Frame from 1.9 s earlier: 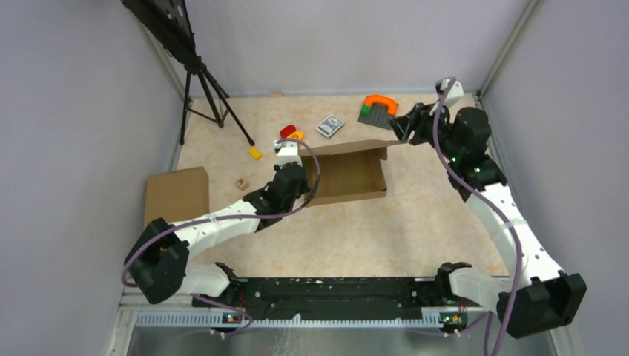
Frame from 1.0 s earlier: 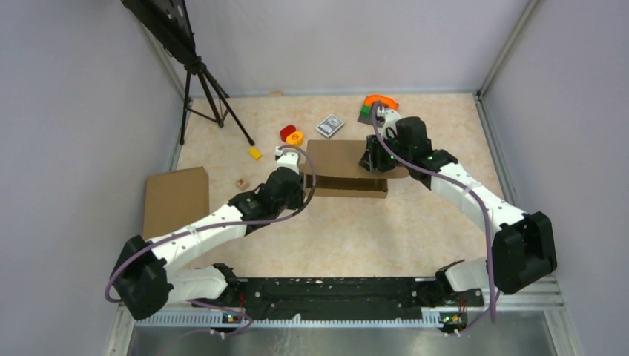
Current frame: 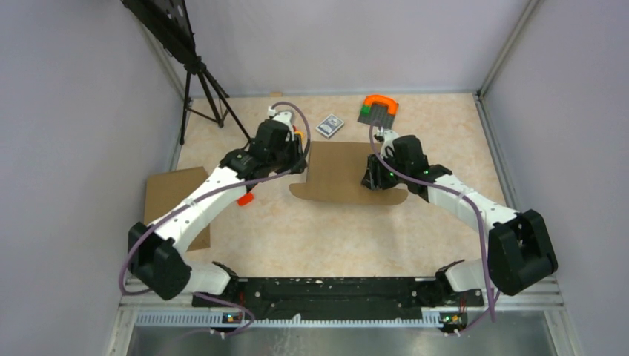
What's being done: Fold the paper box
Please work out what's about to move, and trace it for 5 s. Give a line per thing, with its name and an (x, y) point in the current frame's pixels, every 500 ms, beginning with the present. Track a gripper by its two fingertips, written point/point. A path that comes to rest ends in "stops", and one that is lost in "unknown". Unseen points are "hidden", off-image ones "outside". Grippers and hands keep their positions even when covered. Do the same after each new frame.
brown cardboard box with flapped lid: (348, 173) (348, 174) (348, 176) (348, 176) (348, 176) (348, 176) (348, 176) (348, 176) (348, 178) (350, 196) (348, 201)
robot's left gripper: (296, 164)/(306, 164) (312, 166)/(314, 166) (314, 182)/(314, 182) (310, 178)/(310, 178) (304, 185)/(304, 185) (286, 185)/(300, 183) (272, 204)/(296, 200) (312, 228)/(331, 224) (326, 223)/(340, 215) (324, 223)/(335, 216) (313, 235)/(324, 227)
robot's right gripper: (362, 182)/(372, 180) (373, 178)/(377, 177) (375, 190)/(380, 189) (381, 183)/(386, 182) (382, 188)/(389, 187) (384, 182)/(403, 185) (384, 158)/(407, 160) (365, 130)/(383, 132) (354, 141)/(365, 141) (362, 171)/(373, 172) (369, 175)/(380, 176)

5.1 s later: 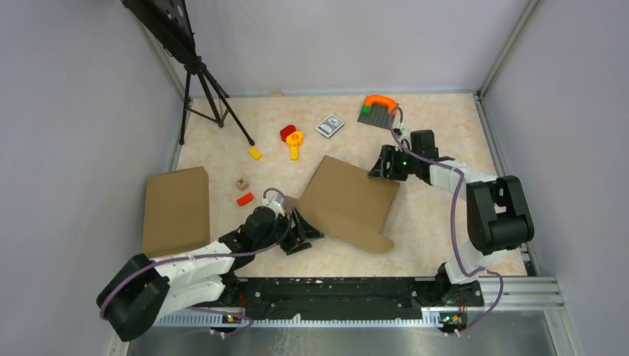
brown cardboard box with flapped lid: (347, 202) (347, 204) (346, 202) (346, 202) (349, 203) (348, 201) (348, 199) (347, 196) (351, 190) stops
robot's left gripper: (312, 243)/(323, 235) (322, 238)/(328, 231) (324, 223)/(325, 222) (323, 224)/(323, 224) (325, 227)/(325, 227) (313, 233)/(323, 228) (313, 236)/(325, 230) (319, 228)/(333, 223) (324, 216)/(334, 210) (320, 216)/(330, 205) (329, 209)/(337, 200)

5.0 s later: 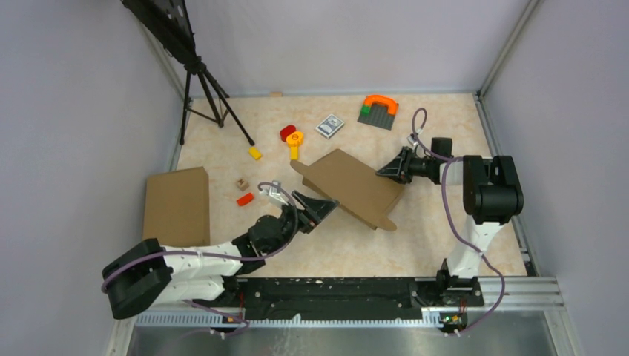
brown cardboard box with flapped lid: (352, 189) (352, 189) (352, 189) (352, 189) (351, 190) (330, 185) (317, 191) (316, 191) (316, 187) stops
robot's left gripper: (328, 210)/(337, 201) (335, 212)/(345, 201) (337, 209)/(348, 196) (343, 201)/(352, 188) (343, 199)/(350, 190) (324, 195)/(334, 182) (311, 202)/(320, 185) (307, 202)/(320, 176) (308, 189)/(324, 164) (293, 166)/(316, 145) (241, 148)/(274, 144)
robot's right gripper: (377, 174)/(380, 176) (377, 174)/(380, 176) (377, 174)/(379, 176) (378, 174)/(380, 176) (378, 175)/(385, 182) (374, 175)/(385, 178) (364, 184)/(375, 186) (358, 181)/(369, 181) (351, 167)/(364, 168) (349, 155)/(363, 155) (363, 146)/(378, 145)

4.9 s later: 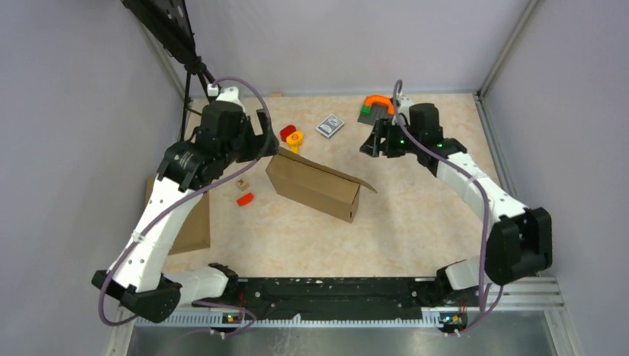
brown cardboard box with flapped lid: (316, 185) (316, 185) (316, 185) (316, 185) (314, 185) (311, 187) (309, 189) (308, 191) (312, 193) (317, 195) (335, 204)
robot's left gripper: (245, 148)/(277, 142) (243, 145)/(273, 155) (249, 133)/(271, 150) (258, 135)/(273, 152) (261, 137)/(272, 150) (260, 133)/(274, 149) (252, 134)/(271, 145) (267, 185)/(272, 184) (288, 184)/(290, 183) (292, 184)/(295, 182) (271, 159)/(282, 159)
robot's right gripper: (361, 148)/(377, 147) (359, 147)/(373, 140) (319, 174)/(332, 161) (323, 174)/(332, 164) (325, 171)/(326, 169) (320, 174)/(327, 167) (306, 190)/(323, 171) (303, 203)/(321, 182) (304, 204)/(323, 182) (312, 201)/(325, 186) (338, 204)/(349, 190)

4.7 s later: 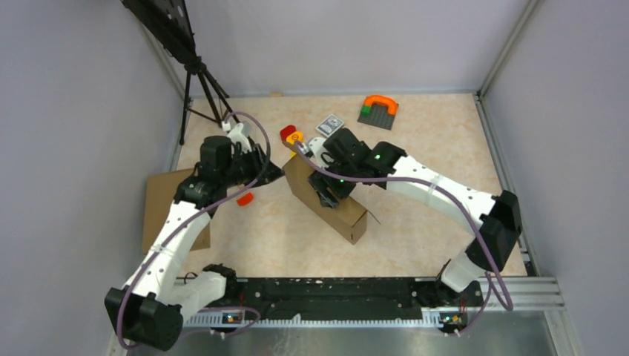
brown cardboard box with flapped lid: (325, 198) (344, 210) (349, 214) (350, 215) (350, 214) (348, 211) (346, 207) stops
robot's left gripper: (278, 173)/(284, 172) (272, 151)/(290, 157) (288, 140)/(298, 162) (304, 151)/(311, 167) (307, 157)/(311, 167) (309, 167)/(309, 167) (311, 163)/(313, 164) (312, 167)/(313, 167) (308, 171)/(313, 172) (306, 171)/(308, 172) (305, 174)/(305, 174)
robot's right gripper: (324, 202)/(335, 187) (343, 216)/(353, 201) (351, 223)/(360, 208) (350, 222)/(359, 206) (349, 221)/(359, 206) (348, 216)/(357, 201) (346, 215)/(356, 200) (347, 215)/(356, 200) (346, 216)/(358, 197) stops

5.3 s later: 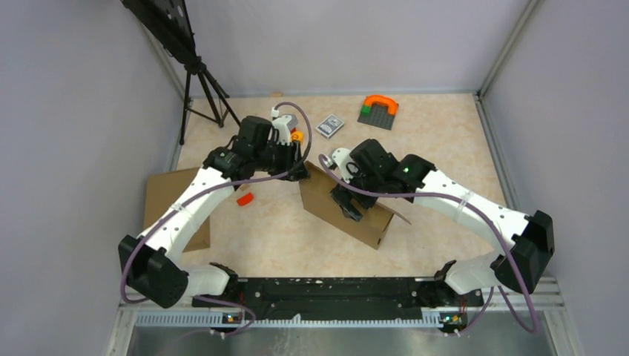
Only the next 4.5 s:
robot's left gripper: (299, 173)/(309, 175) (281, 164)/(304, 171) (300, 142)/(312, 169) (348, 156)/(339, 186) (359, 175)/(345, 205) (358, 186)/(346, 214) (354, 190)/(345, 218) (352, 194)/(348, 219) (350, 196)/(352, 218) (343, 198)/(348, 219)
robot's right gripper: (345, 214)/(360, 192) (350, 212)/(366, 187) (358, 206)/(376, 180) (389, 207)/(410, 195) (399, 222)/(413, 215) (399, 222)/(408, 219) (393, 216)/(399, 214) (399, 211)/(402, 209) (398, 202)/(400, 201) (398, 200)/(406, 199)

